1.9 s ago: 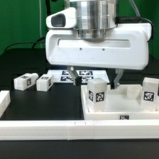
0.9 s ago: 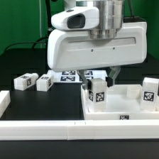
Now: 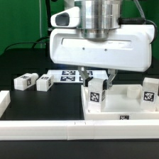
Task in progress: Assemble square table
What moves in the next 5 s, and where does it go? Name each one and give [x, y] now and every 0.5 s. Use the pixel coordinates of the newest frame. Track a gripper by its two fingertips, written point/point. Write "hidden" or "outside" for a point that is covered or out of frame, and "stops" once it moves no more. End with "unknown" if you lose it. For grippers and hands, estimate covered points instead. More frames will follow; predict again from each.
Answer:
white square tabletop: [121, 105] [121, 105] [121, 105] [121, 105] [121, 105] [121, 105] [121, 105] [120, 105] [115, 106] [114, 106] [113, 106]
white tagged table leg: [97, 96] [97, 96] [97, 96] [97, 96] [97, 96] [97, 96] [98, 96] [96, 96] [89, 97] [87, 96] [86, 96]
white tagged table leg: [150, 95] [150, 96] [150, 96] [150, 96] [150, 96] [150, 96] [150, 96] [149, 96] [144, 99] [142, 99] [141, 99]
gripper: [91, 87]/[104, 88] [92, 86]/[101, 89] [86, 84]/[108, 91] [83, 85]/[113, 89] [82, 88]/[113, 88] [86, 90]/[110, 87] [91, 89]/[104, 87] [89, 88]/[103, 89] [82, 88]/[94, 90] [80, 82]/[95, 84] [82, 61]/[106, 64]

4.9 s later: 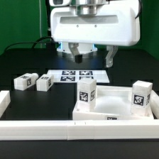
white square tabletop: [113, 106] [113, 106] [113, 106] [113, 106] [113, 106] [113, 106] [113, 106] [113, 106] [114, 105] [106, 102] [99, 98]
white tagged table leg: [86, 96] [86, 96] [86, 96] [86, 96] [86, 96] [86, 96] [86, 96] [87, 96] [87, 96] [83, 94] [82, 93]
white tagged table leg: [141, 99] [141, 99] [141, 99] [141, 99] [141, 99] [141, 99] [141, 99] [142, 99] [142, 98] [136, 94] [130, 89]
gripper: [80, 62]/[105, 65] [82, 62]/[106, 65] [83, 62]/[103, 65] [88, 63]/[104, 68] [98, 69]/[105, 74] [105, 71]/[104, 79] [102, 82]/[101, 91] [101, 88]/[100, 97] [101, 92]/[101, 93] [93, 90]/[93, 91] [74, 86]/[74, 87]

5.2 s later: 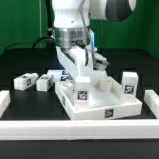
white square tabletop: [97, 97] [99, 94] [104, 91] [110, 90] [107, 87] [103, 85] [100, 85] [101, 86] [101, 88] [109, 96] [119, 103]
white tagged table leg: [82, 93] [104, 89] [124, 85] [135, 81] [133, 76] [130, 72] [128, 69] hidden hidden hidden hidden
white tagged table leg: [129, 88] [131, 79] [132, 72] [128, 69] [119, 66] [117, 63] [110, 62] [96, 63] [82, 64] [86, 70] [92, 76]
gripper: [74, 87]/[74, 88] [70, 87]/[72, 88] [69, 88]/[71, 89] [79, 91]/[81, 91] [79, 93]/[81, 93] [81, 95]/[82, 94] [97, 95]/[98, 94] [103, 97]/[103, 96] [113, 100]/[113, 99] [126, 111]/[126, 110] [134, 116]/[133, 115]

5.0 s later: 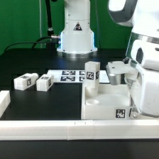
gripper: [134, 116]/[133, 115] [142, 101]/[137, 92] [117, 79]/[114, 71] [109, 77]/[111, 70] [55, 69]/[75, 65] [42, 66]/[71, 67] [17, 70]/[46, 73] [18, 74]/[43, 77] [18, 75]/[43, 77] [25, 73]/[49, 74] [31, 76]/[54, 76]

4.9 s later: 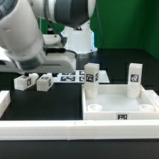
white tagged table leg: [45, 82] [45, 82] [45, 82] [45, 82] [47, 79] [48, 72] [48, 66] [54, 68] [58, 73] [80, 73] [105, 72]
gripper: [28, 74]/[52, 74] [30, 80]/[53, 80] [31, 82]/[54, 82] [33, 83]/[53, 84] [40, 83]/[50, 84] [42, 67]/[53, 67] [41, 70]/[52, 70] [40, 67]/[52, 67] [51, 70]/[64, 71] [68, 66]/[81, 67] [91, 67]/[105, 68]

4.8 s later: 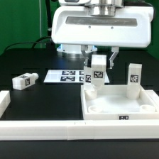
white tagged table leg: [98, 72] [116, 72] [129, 75] [140, 78] [149, 82] [150, 85] [150, 89] [151, 91] stops
gripper: [91, 67]/[104, 68] [110, 65]/[124, 65] [124, 71]/[138, 71] [137, 72]/[151, 72] [143, 75]/[156, 75] [145, 80]/[158, 81] [144, 83]/[157, 84] [146, 85]/[158, 86] [136, 80]/outside [140, 67]/outside [137, 76]/outside

